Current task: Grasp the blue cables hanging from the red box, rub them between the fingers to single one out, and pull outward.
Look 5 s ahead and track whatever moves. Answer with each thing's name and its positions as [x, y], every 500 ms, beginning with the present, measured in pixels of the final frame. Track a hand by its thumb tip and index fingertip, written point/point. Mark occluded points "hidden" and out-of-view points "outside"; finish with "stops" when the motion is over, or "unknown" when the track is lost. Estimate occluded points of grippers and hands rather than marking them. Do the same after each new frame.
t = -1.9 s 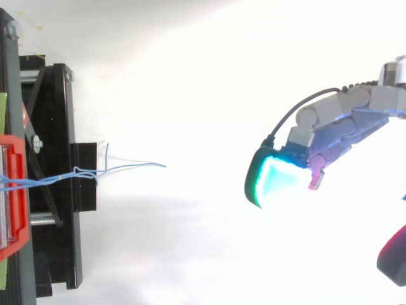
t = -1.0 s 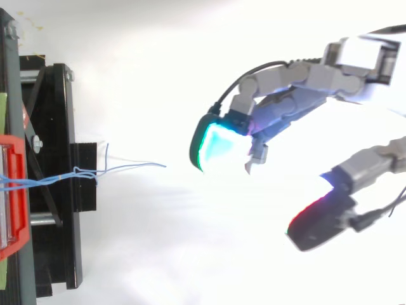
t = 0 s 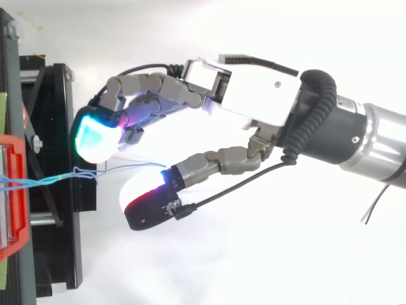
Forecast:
long blue cable: [67, 176] [67, 176] [67, 176] [67, 187] [72, 206] [79, 229] [78, 240] [69, 260] [66, 274] [65, 284] [64, 295]
kinked blue cable: [76, 171] [76, 171] [76, 171] [76, 183] [74, 203] [75, 227] [74, 237] [65, 257] [62, 270] [60, 280] [58, 290]
short wavy blue cable: [51, 181] [51, 181] [51, 181] [51, 188] [51, 199] [50, 214] [47, 221] [42, 238] [41, 253] [41, 267] [41, 281]
robot hand with glowing fingertips: [124, 205]/[94, 159] [106, 190]/[80, 145] [104, 191]/[81, 150] [94, 217]/[64, 177] [92, 239]/[62, 205] [97, 257]/[67, 230] [95, 269]/[65, 241] [86, 286]/[54, 266] [83, 294]/[57, 280] [80, 299]/[63, 292] [78, 304]/[69, 303]

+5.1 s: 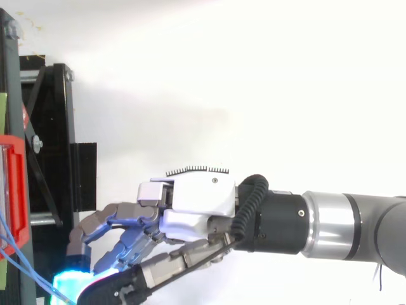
long blue cable: [63, 297] [69, 290] [74, 283] [77, 279] [85, 259] [96, 222] [98, 218] [98, 220] [98, 223] [92, 228] [88, 259]
kinked blue cable: [57, 292] [62, 286] [67, 279] [70, 276] [75, 256] [83, 222] [83, 219] [84, 220] [84, 222] [79, 228] [75, 254]
short wavy blue cable: [41, 283] [44, 276] [46, 269] [48, 265] [52, 251] [57, 226] [57, 223] [58, 223] [58, 224] [55, 230] [52, 249]
robot hand with glowing fingertips: [77, 304]/[70, 304] [84, 304]/[75, 303] [89, 303]/[79, 300] [88, 298]/[80, 297] [96, 277]/[90, 277] [113, 239]/[110, 240] [113, 229]/[112, 233] [115, 230]/[114, 233] [117, 238]/[115, 236] [99, 245]/[93, 235] [98, 285]/[89, 265]

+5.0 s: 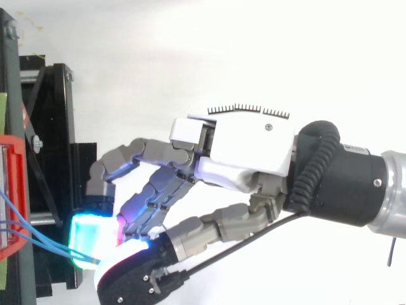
long blue cable: [88, 259] [69, 298] [69, 300] [76, 296] [78, 297] [76, 299] [69, 302] [67, 300] [72, 298] stops
kinked blue cable: [75, 254] [61, 292] [61, 294] [66, 288] [66, 287] [65, 289] [60, 291] [56, 290] [58, 288] [63, 286] [62, 287]
short wavy blue cable: [52, 249] [43, 275] [42, 277] [47, 272] [48, 273] [47, 275] [41, 280] [33, 290] [40, 286] [47, 275] [44, 278]
robot hand with glowing fingertips: [98, 285]/[89, 265] [100, 304]/[94, 304] [101, 304]/[98, 304] [96, 304]/[103, 304] [113, 304]/[108, 304] [124, 304]/[105, 304] [112, 304]/[101, 304] [106, 304]/[99, 304] [97, 304]/[102, 304] [99, 304]/[106, 304] [108, 304]/[104, 304]

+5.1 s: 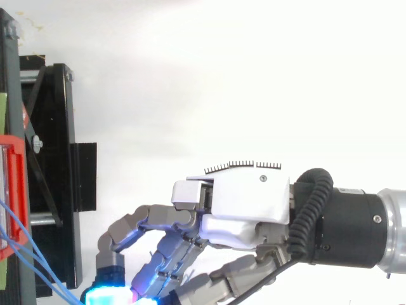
long blue cable: [74, 298] [77, 298] [99, 254] [106, 236] [108, 237] [108, 237] [108, 236] [108, 236] [108, 234] [108, 232] [110, 226]
kinked blue cable: [62, 287] [62, 285] [78, 246] [83, 231] [84, 231] [82, 235] [81, 238] [81, 238] [82, 237] [82, 235] [84, 232]
short wavy blue cable: [43, 278] [41, 286] [59, 250] [65, 232] [65, 233] [65, 235] [65, 237] [65, 237] [65, 236] [65, 235] [65, 233]
robot hand with glowing fingertips: [110, 304]/[104, 304] [107, 304]/[103, 304] [126, 280]/[120, 272] [132, 264]/[128, 252] [130, 264]/[132, 255] [138, 271]/[131, 255] [137, 270]/[131, 255] [134, 268]/[131, 255] [130, 261]/[131, 254] [124, 251]/[132, 252] [125, 246]/[134, 245]

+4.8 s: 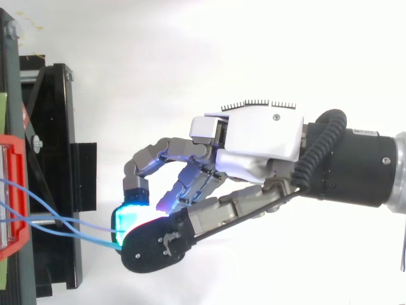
long blue cable: [108, 230] [113, 220] [118, 213] [123, 201] [122, 212] [127, 260] [130, 274] [128, 227] [129, 160] [140, 135] [148, 101]
kinked blue cable: [82, 234] [86, 229] [76, 165] [69, 170] [70, 158] [68, 165] [67, 163] [65, 161] [64, 165] [65, 159] [65, 160]
short wavy blue cable: [65, 234] [65, 232] [60, 201] [60, 205] [54, 210] [65, 212] [62, 211] [54, 210] [57, 211] [59, 210] [59, 209]
robot hand with glowing fingertips: [122, 250]/[133, 252] [128, 240]/[137, 235] [139, 232]/[147, 220] [152, 216]/[160, 204] [157, 230]/[164, 217] [175, 281]/[176, 277] [179, 304]/[174, 302] [168, 258]/[164, 254] [177, 178]/[176, 178] [208, 144]/[203, 148] [223, 98]/[218, 103]

